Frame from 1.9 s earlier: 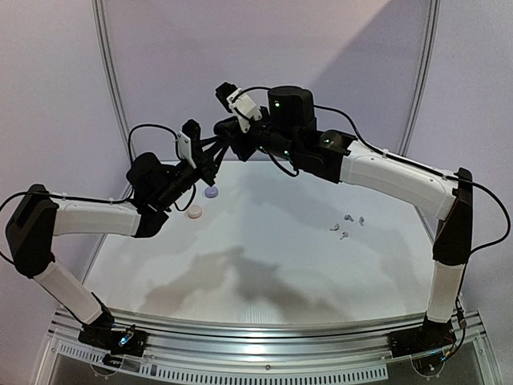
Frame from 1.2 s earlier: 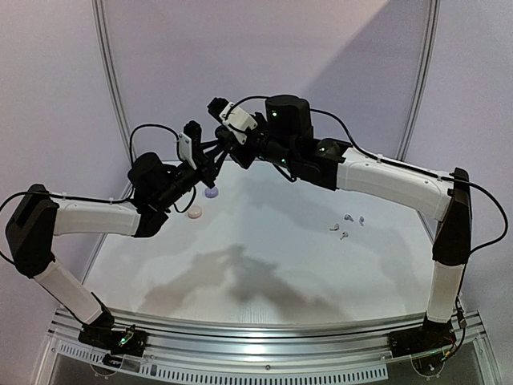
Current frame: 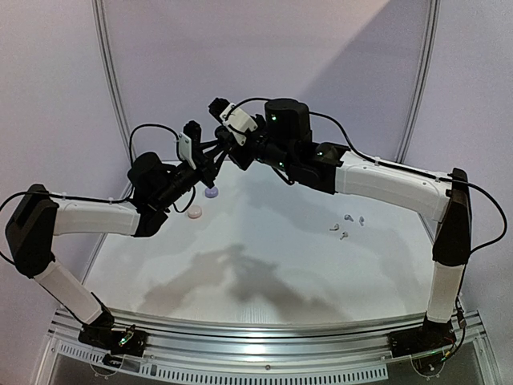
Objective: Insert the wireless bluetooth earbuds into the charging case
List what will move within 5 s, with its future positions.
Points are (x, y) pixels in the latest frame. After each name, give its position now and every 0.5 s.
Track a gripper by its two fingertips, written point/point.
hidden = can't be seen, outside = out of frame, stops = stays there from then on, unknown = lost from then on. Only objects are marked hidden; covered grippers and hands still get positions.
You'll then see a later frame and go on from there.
black charging case: (226, 136) (226, 136) (225, 135) (224, 134) (224, 133) (223, 132) (226, 137) (232, 145) (235, 158) (234, 164) (231, 164)
robot's left gripper: (223, 141)/(228, 145) (224, 142)/(229, 145) (223, 141)/(229, 145) (222, 140)/(228, 144) (223, 140)/(228, 144) (223, 139)/(228, 143) (224, 139)/(229, 143) (226, 145)/(231, 151) (233, 158)/(236, 165) (232, 162)/(235, 169) (227, 160)/(229, 166)
robot's right gripper: (222, 134)/(225, 130) (222, 134)/(226, 129) (222, 135)/(227, 129) (222, 134)/(227, 128) (219, 132)/(228, 122) (216, 132)/(229, 119) (211, 133)/(227, 115) (211, 114)/(235, 95) (218, 140)/(231, 133) (237, 163)/(249, 155) (243, 162)/(259, 139)

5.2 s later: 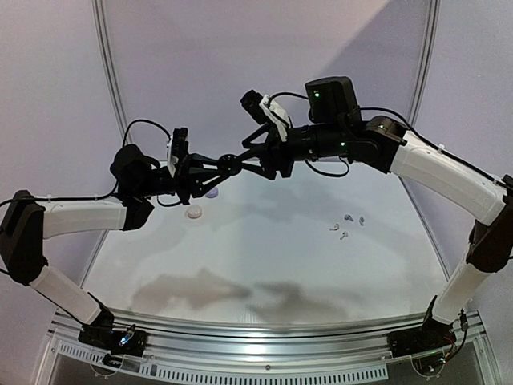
black charging case: (229, 165) (230, 167) (230, 167) (256, 157) (274, 190) (285, 219) stops
purple charging case: (211, 192) (211, 192) (211, 192) (211, 192) (211, 192) (211, 192) (211, 192) (211, 192) (211, 192) (212, 186) (214, 177)
robot's left gripper: (229, 167)/(228, 173) (230, 170)/(229, 176) (230, 170)/(229, 176) (224, 147)/(232, 174) (208, 151)/(229, 170) (208, 152)/(229, 173) (210, 158)/(230, 178) (207, 150)/(220, 162) (205, 186)/(216, 201) (210, 188)/(216, 198) (212, 189)/(216, 197)
robot's right gripper: (235, 162)/(244, 145) (229, 165)/(231, 160) (231, 173)/(233, 167) (246, 161)/(249, 157) (280, 205)/(284, 208) (285, 217)/(293, 222) (287, 200)/(310, 209) (298, 157)/(322, 159) (292, 171)/(316, 172) (286, 168)/(311, 168) (285, 171)/(310, 170)

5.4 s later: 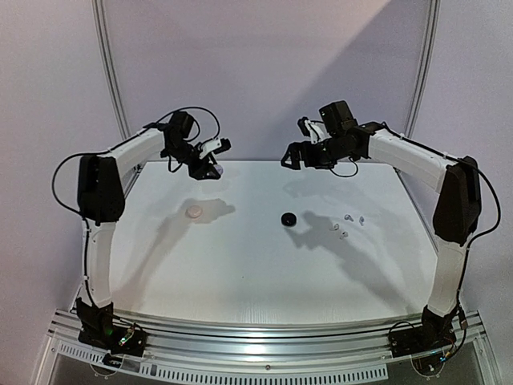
purple charging case: (216, 170) (233, 153) (236, 162) (235, 163) (237, 162) (241, 133) (240, 84) (232, 82) (230, 82) (233, 100) (237, 140)
robot's left gripper: (217, 167)/(219, 178) (240, 154)/(235, 172) (241, 152)/(236, 171) (241, 154)/(237, 173) (242, 153)/(236, 174) (222, 133)/(226, 159) (223, 103)/(218, 111) (227, 92)/(223, 97) (227, 88)/(226, 90) (229, 101)/(228, 103) (230, 146)/(231, 152)
robot's right gripper: (282, 163)/(306, 164) (246, 153)/(265, 154) (237, 159)/(252, 159) (235, 160)/(244, 160) (238, 161)/(240, 161) (251, 136)/(254, 136) (244, 81)/(247, 79) (237, 80)/(241, 78) (234, 83)/(237, 81) (224, 111)/(244, 95) (247, 143)/(260, 121)

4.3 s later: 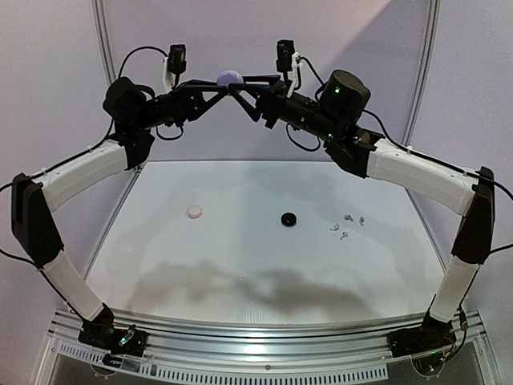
purple charging case: (230, 83) (237, 131) (237, 155) (237, 157) (236, 151) (224, 134) (219, 128) (219, 129) (222, 132) (225, 137) (227, 140)
robot's left gripper: (227, 88)/(226, 91) (231, 133)/(232, 138) (233, 154)/(233, 160) (233, 156)/(233, 163) (230, 139)/(230, 171) (217, 135)/(216, 151) (219, 134)/(219, 141) (220, 134)/(219, 139) (222, 137)/(222, 143) (225, 145)/(226, 152) (225, 145)/(225, 151)
robot's right gripper: (230, 88)/(240, 81) (240, 133)/(255, 111) (243, 158)/(250, 138) (240, 161)/(243, 153) (240, 155)/(242, 149) (228, 134)/(230, 129) (225, 130)/(226, 125) (225, 131)/(226, 125) (224, 137)/(232, 120) (226, 132)/(237, 114) (222, 127)/(232, 107)

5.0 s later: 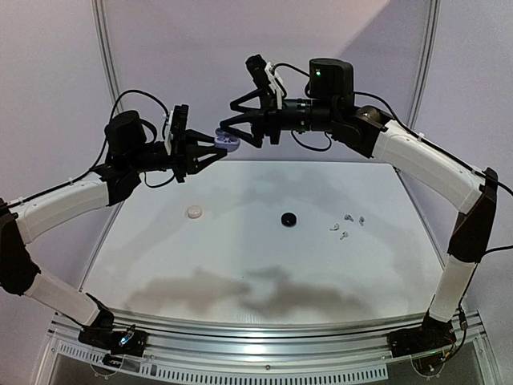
purple charging case: (228, 140) (226, 137) (225, 135) (224, 134) (223, 134) (223, 134) (223, 134) (223, 134) (222, 133) (222, 130) (219, 115)
purple earbud: (362, 221) (362, 221) (362, 221) (362, 221) (362, 221) (362, 221) (362, 221) (362, 221) (362, 221) (354, 198) (301, 119)
robot's left gripper: (225, 145)/(225, 151) (224, 144)/(224, 148) (222, 142)/(223, 146) (221, 141)/(222, 145) (220, 141)/(221, 145) (220, 141)/(221, 145) (220, 141)/(221, 145) (220, 141)/(221, 145) (220, 141)/(221, 145) (219, 137)/(221, 141) (221, 121)/(224, 125)
robot's right gripper: (222, 127)/(232, 107) (302, 92)/(318, 94) (359, 186)/(376, 188) (360, 209)/(370, 209) (359, 217)/(367, 216) (358, 219)/(367, 218) (359, 220)/(366, 220) (359, 222)/(365, 221) (360, 223)/(364, 222) (357, 211)/(361, 211) (285, 72)/(288, 73)

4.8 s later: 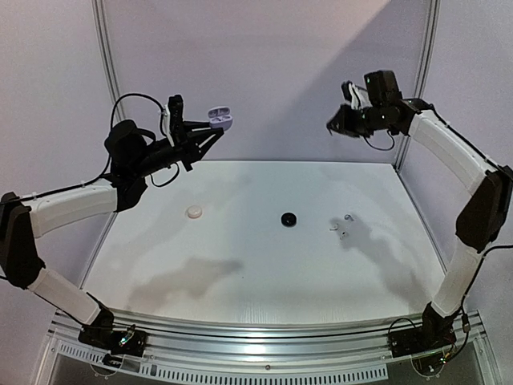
purple charging case: (220, 120) (217, 109) (215, 103) (215, 103) (214, 104) (214, 105) (217, 110) (220, 115) stops
purple earbud: (330, 130) (258, 102) (218, 90) (218, 95) (218, 98) (219, 101) (221, 105) (224, 110) (224, 113) stops
robot's left gripper: (219, 126)/(222, 131) (218, 112)/(221, 117) (216, 109)/(219, 114) (215, 109)/(218, 114) (215, 111)/(219, 116) (215, 113)/(219, 118) (217, 116)/(220, 121) (221, 124)/(223, 128) stops
robot's right gripper: (328, 128)/(331, 129) (238, 63)/(240, 64) (218, 83)/(219, 83) (218, 89)/(221, 88) (218, 95)/(220, 95) (219, 98)/(223, 97) (220, 101)/(227, 99) (224, 107)/(235, 105) (220, 108)/(235, 105) (223, 93)/(238, 90) (309, 79)/(325, 85)

